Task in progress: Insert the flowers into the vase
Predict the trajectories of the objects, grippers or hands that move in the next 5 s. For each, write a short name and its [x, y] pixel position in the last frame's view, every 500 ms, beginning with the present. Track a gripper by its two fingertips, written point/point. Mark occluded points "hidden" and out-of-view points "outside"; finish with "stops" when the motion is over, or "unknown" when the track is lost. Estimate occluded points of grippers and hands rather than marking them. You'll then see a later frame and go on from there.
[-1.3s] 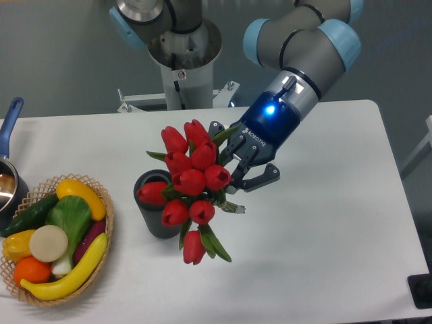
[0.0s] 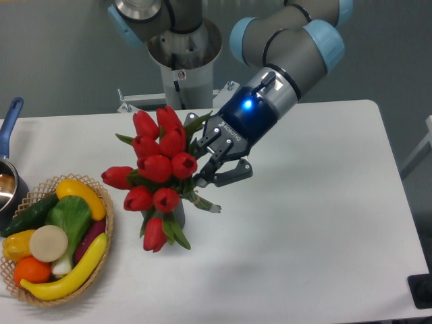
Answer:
red tulip bouquet: [159, 174] [130, 157] [117, 147] [114, 145] [117, 151] [121, 163] [124, 169] [126, 175] [129, 178] [142, 182] [147, 185]
gripper: [185, 192]/[172, 179] [149, 177]/[137, 162] [135, 168]/[123, 153] [129, 163]/[119, 148] [133, 172]/[123, 157] [137, 180]/[127, 166] [140, 185]/[131, 172] [142, 189]/[133, 176] [145, 193]/[136, 179] [156, 198]/[138, 174] [171, 200]/[146, 168]

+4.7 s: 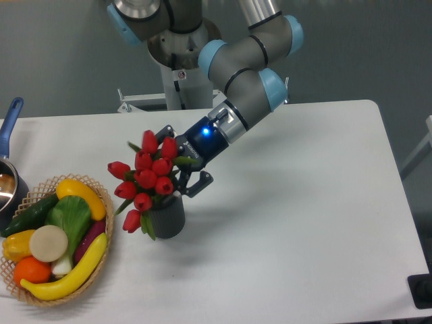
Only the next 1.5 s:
gripper: [164, 200]/[141, 170] [180, 199]/[155, 170] [214, 191]/[185, 166] [279, 179]/[245, 161]

